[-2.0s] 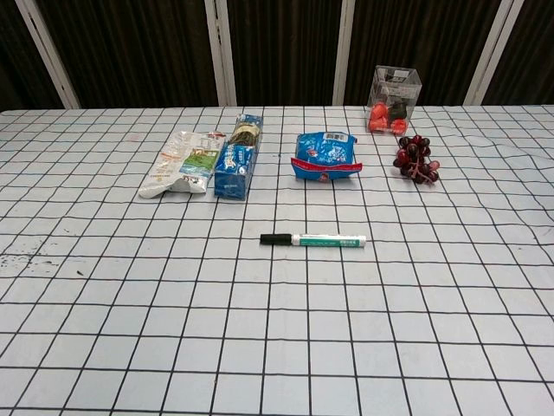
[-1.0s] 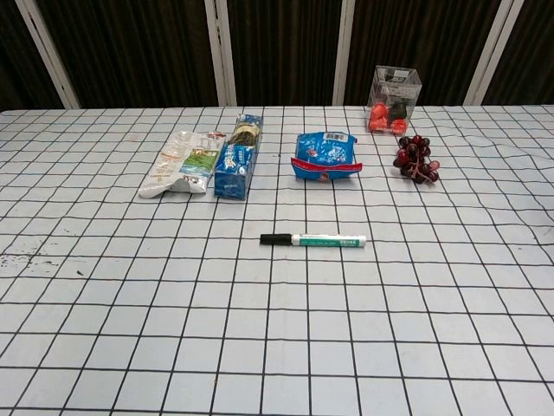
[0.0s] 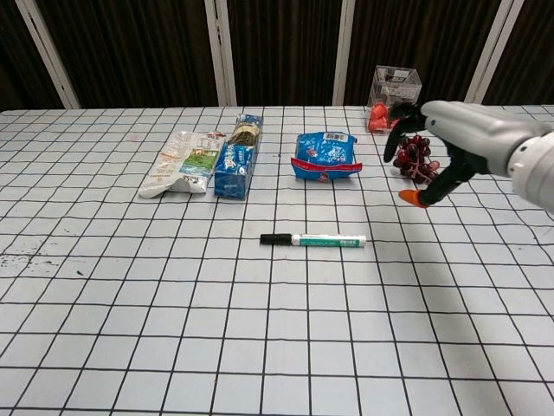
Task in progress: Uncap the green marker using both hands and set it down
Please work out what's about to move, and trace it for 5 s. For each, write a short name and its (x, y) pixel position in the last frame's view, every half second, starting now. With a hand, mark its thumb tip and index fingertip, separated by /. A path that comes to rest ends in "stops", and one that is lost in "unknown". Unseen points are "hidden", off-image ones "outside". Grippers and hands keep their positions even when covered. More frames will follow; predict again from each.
green and white marker: (323, 241) (323, 241) (323, 241) (323, 241) (323, 241) (323, 241) (322, 242) (319, 237) (318, 234) (313, 218) (296, 193)
black marker cap: (276, 239) (276, 239) (276, 239) (276, 239) (276, 239) (276, 239) (275, 240) (272, 238) (269, 233) (261, 217) (236, 193)
right robot hand: (401, 194)/(387, 159) (368, 218)/(360, 193) (359, 235)/(351, 211) (352, 245)/(344, 221) (349, 250)/(342, 228) (347, 252)/(343, 232) (344, 251)/(342, 235) (342, 245)/(341, 230) (339, 243)/(340, 226) (335, 225)/(337, 210) (321, 200)/(323, 183)

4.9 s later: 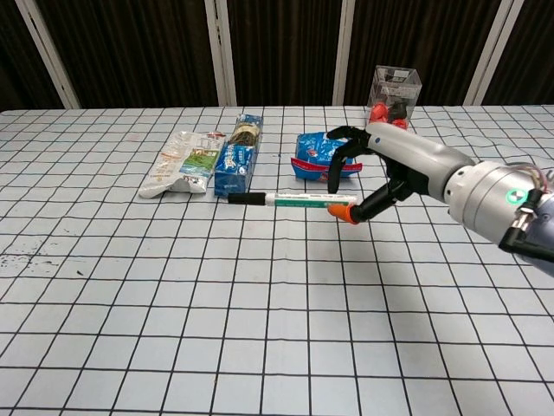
green and white marker: (306, 200) (258, 163) (212, 142) (177, 123) (166, 114) (171, 115) (180, 116) (194, 120) stops
black marker cap: (247, 198) (193, 173) (146, 156) (108, 139) (99, 132) (104, 136) (114, 147) (138, 158) (148, 165) stops
left robot hand: outside outside outside (1, 151)/(22, 91) (41, 156)/(62, 105) (74, 150)/(91, 108) (94, 162)/(114, 122) (98, 166)/(116, 127) (94, 167)/(111, 127) (121, 175)/(135, 133) (144, 181)/(155, 142)
right robot hand: (330, 209)/(332, 192) (286, 167)/(288, 148) (238, 145)/(244, 126) (203, 123)/(213, 104) (193, 114)/(204, 94) (195, 114)/(206, 94) (199, 111)/(210, 90) (208, 113)/(217, 91) stops

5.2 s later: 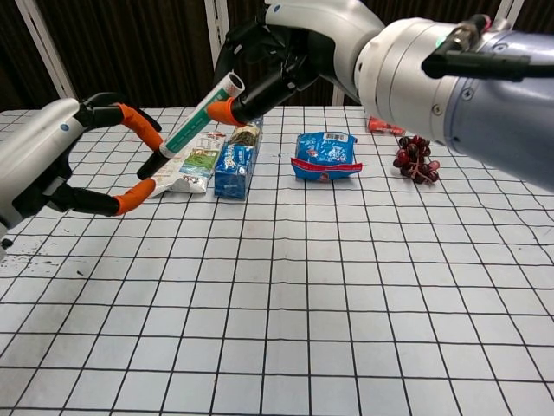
green and white marker: (198, 119) (200, 119) (202, 117) (200, 116) (203, 116) (207, 118) (209, 118) (212, 116) (215, 113) (245, 136) (293, 176)
black marker cap: (153, 164) (153, 166) (153, 162) (141, 157) (142, 154) (152, 157) (153, 156) (152, 155) (147, 154) (125, 168) (93, 191)
left robot hand: (151, 183)/(161, 146) (159, 179)/(161, 149) (154, 180)/(155, 153) (154, 167)/(148, 145) (153, 166)/(149, 140) (156, 172)/(167, 135) (156, 169)/(161, 142) (154, 166)/(160, 144) (146, 165)/(154, 144) (122, 179)/(130, 156) (90, 201)/(97, 176)
right robot hand: (209, 109)/(220, 87) (212, 109)/(222, 87) (215, 107)/(224, 85) (216, 108)/(225, 86) (221, 109)/(230, 88) (223, 110)/(232, 89) (224, 110)/(234, 89) (227, 107)/(237, 87) (232, 105)/(242, 83) (262, 129)/(270, 109) (308, 170)/(314, 152)

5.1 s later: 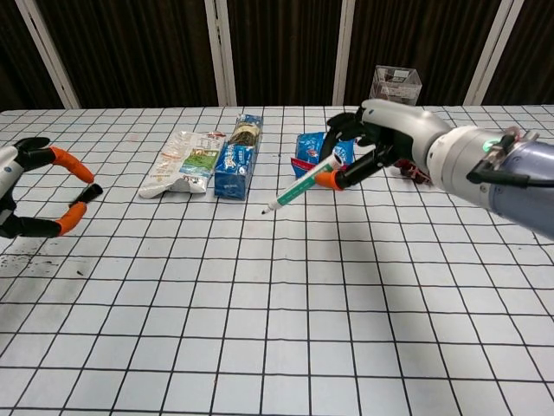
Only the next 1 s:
green and white marker: (303, 185) (308, 229) (310, 261)
black marker cap: (87, 196) (142, 219) (178, 201)
right robot hand: (317, 179)/(323, 161) (421, 179)/(427, 155) (548, 157)/(552, 126)

